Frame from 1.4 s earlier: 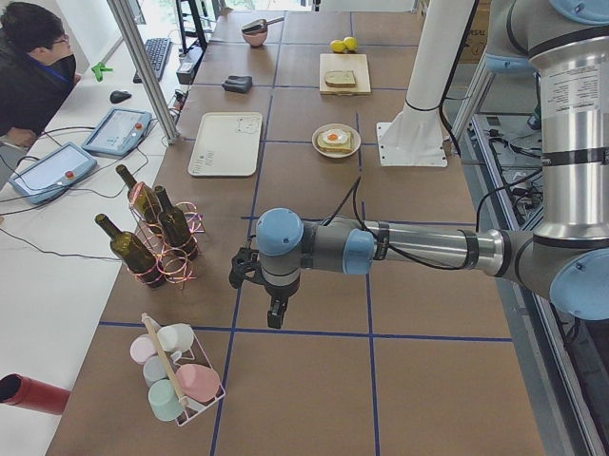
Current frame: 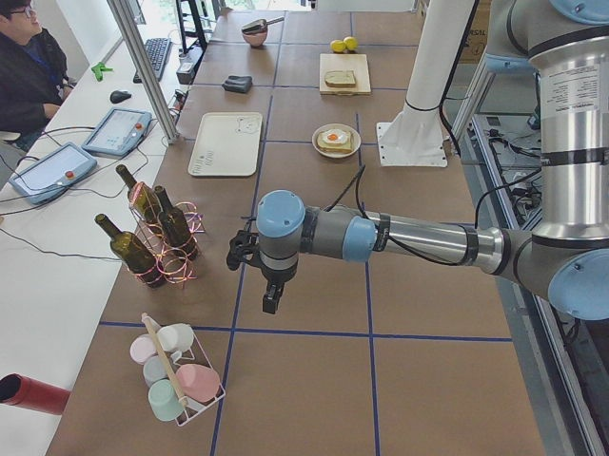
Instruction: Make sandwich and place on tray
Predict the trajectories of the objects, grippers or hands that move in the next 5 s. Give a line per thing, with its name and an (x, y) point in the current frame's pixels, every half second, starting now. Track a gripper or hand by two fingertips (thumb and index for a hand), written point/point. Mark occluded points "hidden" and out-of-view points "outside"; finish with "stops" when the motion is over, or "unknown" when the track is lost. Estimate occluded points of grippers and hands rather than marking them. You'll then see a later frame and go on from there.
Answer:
human hand on the left: (57, 108)/(60, 113) (64, 96)/(68, 101) (72, 83)/(75, 89) (79, 73)/(84, 80) (89, 73)/(94, 79) (99, 73)/(105, 77) stops
robot's right gripper: (315, 11)/(312, 4) (313, 17)/(308, 11) (316, 38)/(313, 34) (327, 59)/(324, 54) (333, 67)/(332, 64) (337, 71)/(335, 68) (338, 74)/(336, 71) stops

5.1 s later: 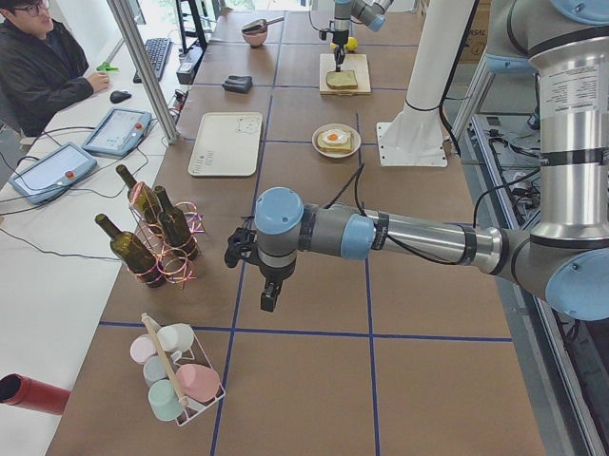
plain bread slice: (342, 80) (337, 88) (332, 96) (330, 106) (335, 121) (339, 133) stops
robot's left gripper: (271, 306)/(282, 274) (271, 306)/(282, 274) (271, 306)/(282, 274) (271, 306)/(282, 274) (271, 306)/(282, 273) (271, 306)/(282, 273) (271, 306)/(282, 273) (271, 306)/(282, 273) (270, 305)/(281, 273) (252, 292)/(266, 261) (235, 264)/(255, 237)
robot's right gripper: (339, 74)/(339, 74) (340, 71)/(339, 71) (331, 78)/(331, 78) (329, 96)/(329, 96) (337, 117)/(337, 117) (337, 122)/(337, 122) (336, 124)/(336, 124) (334, 124)/(334, 123) (325, 116)/(325, 110) (305, 94)/(303, 85) (298, 54)/(292, 46)

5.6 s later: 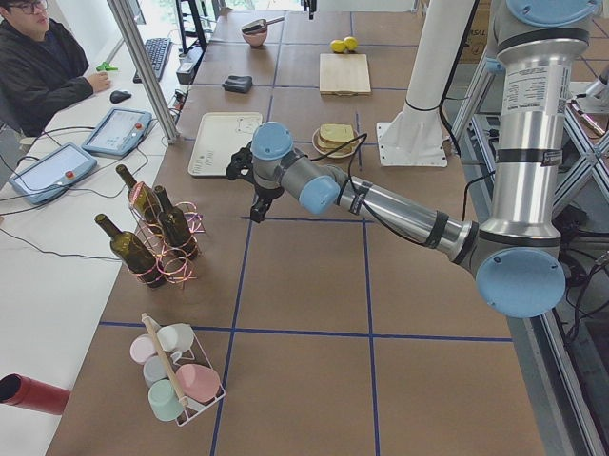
plain bread slice: (337, 134) (337, 134) (337, 134) (337, 134) (337, 134) (337, 134) (337, 134) (328, 129) (314, 121) (301, 114) (272, 117)
round white plate: (336, 141) (336, 141) (336, 141) (336, 141) (336, 141) (336, 141) (336, 141) (328, 136) (316, 129) (304, 121) (275, 124)
bread slice with fried egg: (335, 141) hidden hidden hidden (335, 141) (335, 141) (335, 141) (327, 136) (314, 128) (302, 120) (273, 123)
human hand on the left: (104, 73)/(110, 76) (104, 73)/(110, 77) (104, 74)/(111, 77) (104, 74)/(111, 78) (104, 73)/(111, 76) (99, 57)/(105, 60) (94, 41)/(100, 44) (79, 33)/(84, 34) (60, 29)/(64, 26) (40, 25)/(44, 18) (47, 62)/(51, 62)
robot's left gripper: (264, 214)/(279, 189) (290, 181)/(297, 157) (317, 161)/(318, 140) (331, 161)/(330, 142) (335, 163)/(334, 150) (335, 158)/(335, 155) (335, 158)/(335, 155) (336, 155)/(335, 154) (333, 146)/(332, 145) (310, 139)/(310, 138) (276, 138)/(276, 137)

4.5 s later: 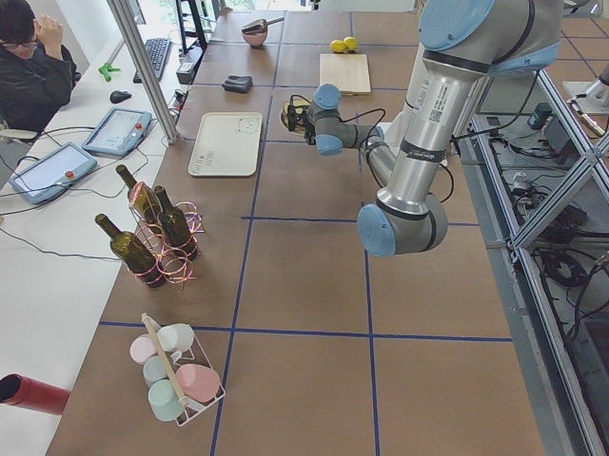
plain bread slice: (300, 113) (270, 117) (248, 121) (240, 126) (232, 130) (226, 133) stops
round white plate: (303, 121) (272, 124) (249, 128) (242, 133) (234, 137) (228, 141) stops
bread slice with fried egg: (301, 120) (270, 124) (248, 128) (240, 133) (232, 138) (226, 142) stops
human hand on the left: (38, 25)/(42, 17) (48, 66)/(52, 66) (50, 98)/(53, 103) (36, 110)/(37, 118) (23, 123)/(21, 132) (15, 132)/(12, 142) (18, 131)/(18, 142) (22, 130)/(23, 141) (24, 129)/(26, 140) (24, 129)/(28, 140) (27, 126)/(31, 137)
robot's left gripper: (308, 138)/(308, 137) (273, 139)/(273, 138) (245, 144)/(245, 143) (231, 151)/(231, 150) (227, 156)/(228, 155) (225, 158)/(226, 150) (222, 153)/(225, 134) (228, 150)/(234, 130) (244, 162)/(255, 143) (242, 192)/(258, 173) (247, 268)/(264, 244)

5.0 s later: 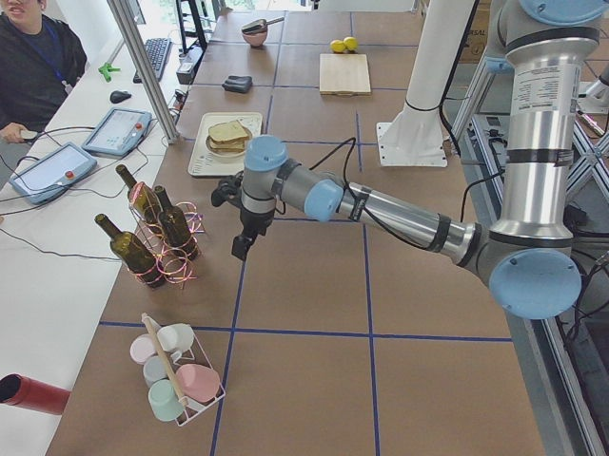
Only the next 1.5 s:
human hand on the left: (25, 129)/(29, 140) (56, 96)/(62, 105) (87, 66)/(95, 72) (108, 66)/(119, 69)
robot's left gripper: (244, 262)/(262, 239) (277, 320)/(289, 289) (298, 339)/(307, 304) (301, 341)/(310, 307)

